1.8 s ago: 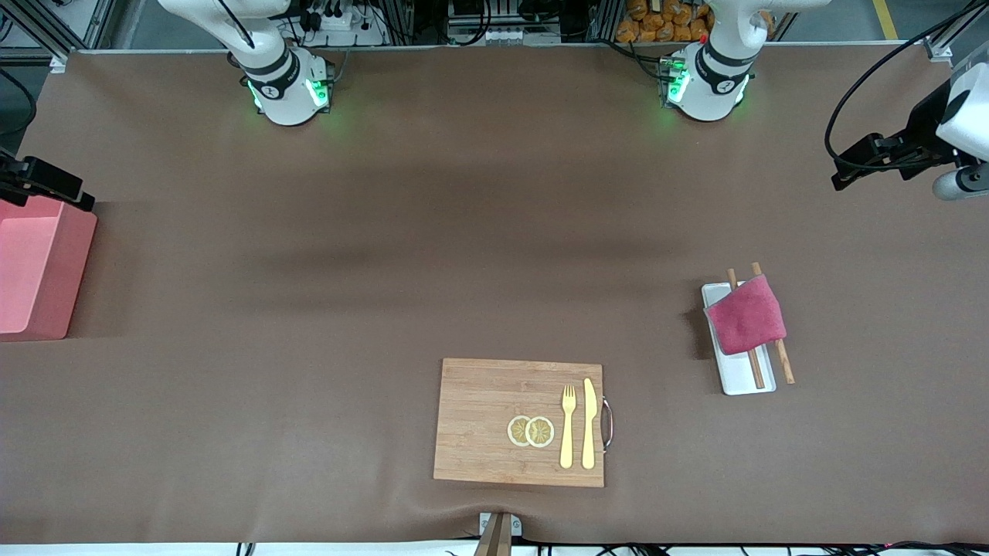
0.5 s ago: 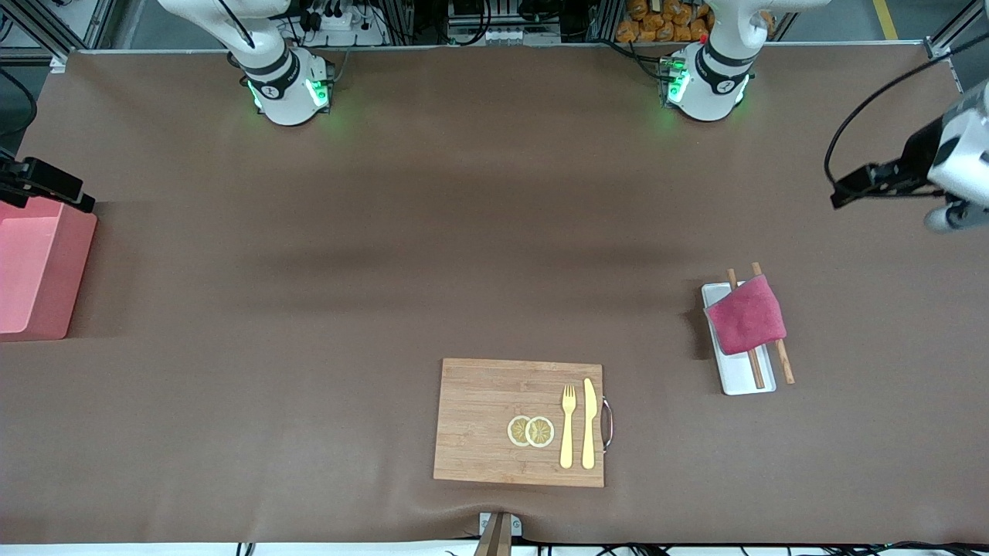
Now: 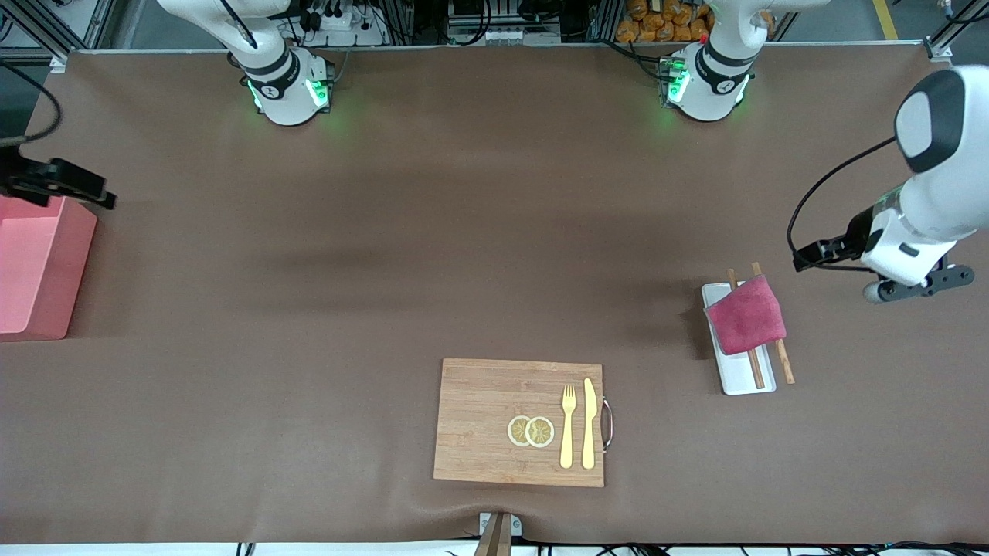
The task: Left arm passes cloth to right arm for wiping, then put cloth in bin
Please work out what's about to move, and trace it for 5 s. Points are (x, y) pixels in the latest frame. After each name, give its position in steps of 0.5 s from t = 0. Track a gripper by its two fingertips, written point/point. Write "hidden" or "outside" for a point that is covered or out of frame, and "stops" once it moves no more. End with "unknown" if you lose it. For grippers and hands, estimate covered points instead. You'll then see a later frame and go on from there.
pink cloth: (746, 315) (746, 315) (746, 315) (746, 315) (746, 315) (747, 316) (749, 317) (724, 306) (646, 295) (547, 293) (489, 298)
robot's left gripper: (799, 267)/(849, 256) (776, 293)/(814, 285) (770, 302)/(800, 295) (764, 310)/(789, 304) (762, 312)/(783, 307) (766, 312)/(777, 309) (772, 312)/(774, 312) (748, 303)/(750, 303) (655, 278)/(656, 277) (541, 265)/(542, 264) (480, 298)/(481, 297)
robot's right gripper: (56, 202)/(117, 204) (213, 241)/(264, 231) (240, 249)/(286, 238) (270, 251)/(313, 239) (278, 248)/(320, 238) (288, 247)/(328, 240) (297, 244)/(336, 240) (308, 249)/(346, 247) (318, 253)/(354, 260) (338, 263)/(370, 283) (366, 262)/(394, 294)

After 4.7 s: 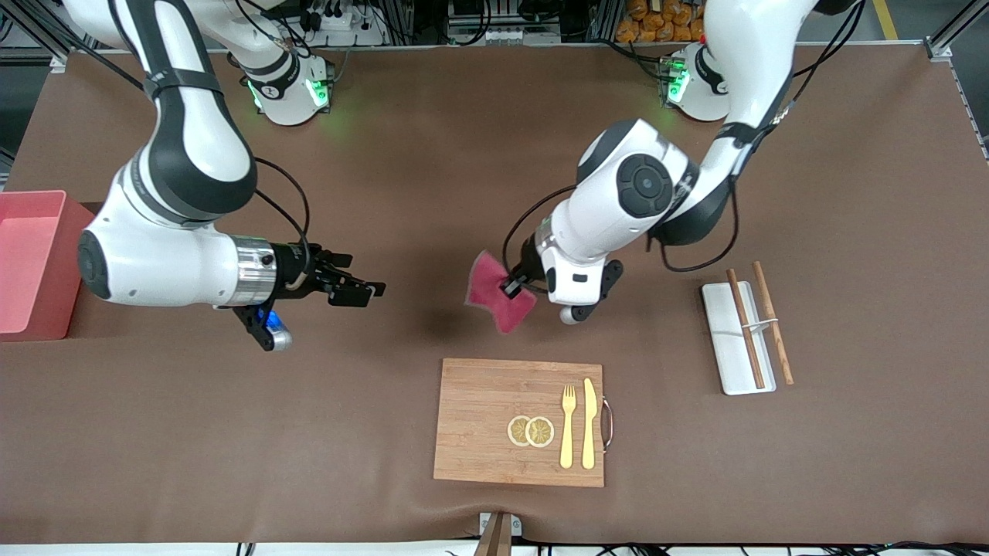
pink cloth: (501, 292) (478, 303) (455, 314) (441, 321) (440, 315) (410, 308) (338, 311) (263, 305) (186, 295) (110, 286) (73, 278)
robot's left gripper: (508, 283)/(510, 282) (463, 307)/(464, 306) (445, 308)/(445, 306) (445, 310)/(446, 309) (447, 314)/(447, 311) (467, 339)/(469, 305) (557, 319)/(586, 281) (661, 292)/(706, 266) (761, 261)/(814, 245) (819, 230)/(878, 221) (820, 212)/(881, 204)
robot's right gripper: (353, 261)/(383, 288) (374, 285)/(400, 318) (398, 297)/(423, 330) (411, 308)/(428, 327) (423, 316)/(425, 317) (409, 302)/(411, 303) (315, 314)/(317, 314) (242, 315)/(244, 315) (161, 304)/(163, 304) (92, 299)/(95, 298) (47, 290)/(50, 289)

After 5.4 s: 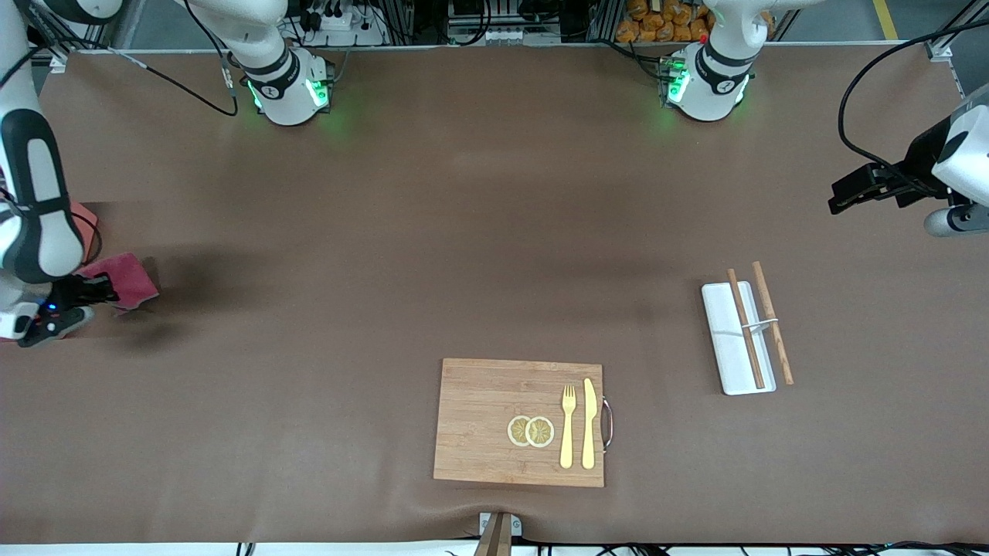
pink cloth: (122, 283) (182, 295) (273, 300) (345, 280) (263, 237) (157, 207) (55, 204) (42, 234) (29, 263) (20, 284) (20, 284)
robot's right gripper: (111, 297)/(113, 296) (179, 308)/(181, 307) (272, 311)/(274, 310) (351, 296)/(353, 295) (293, 259)/(295, 258) (140, 228)/(142, 228) (24, 219)/(26, 219) outside outside outside outside/(43, 275)

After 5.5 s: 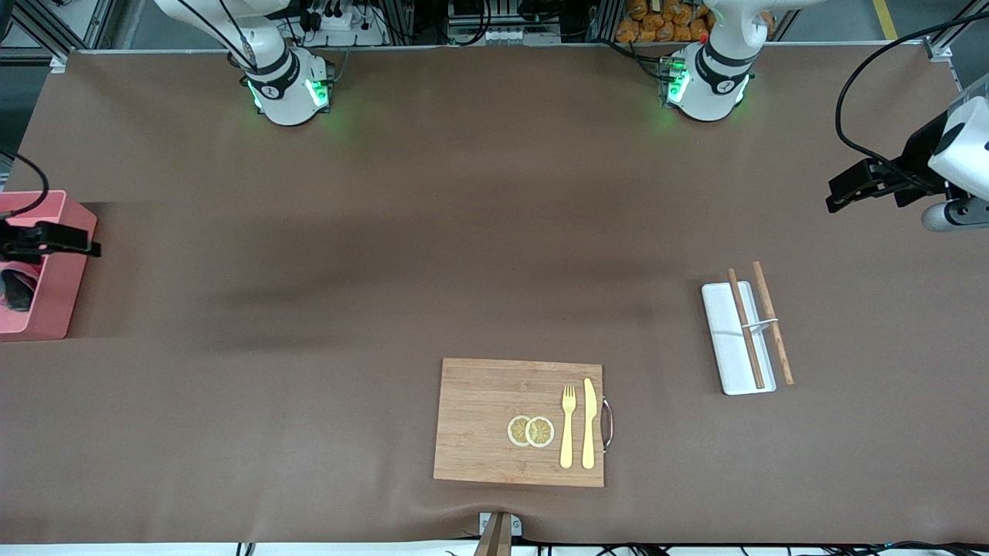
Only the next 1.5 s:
robot's left gripper: (831, 208)/(894, 202) (829, 203)/(892, 197) (827, 188)/(890, 182) (836, 188)/(899, 182)
robot's right gripper: (44, 258)/(98, 251) (74, 212)/(128, 212) (45, 198)/(106, 200) (34, 199)/(97, 199)

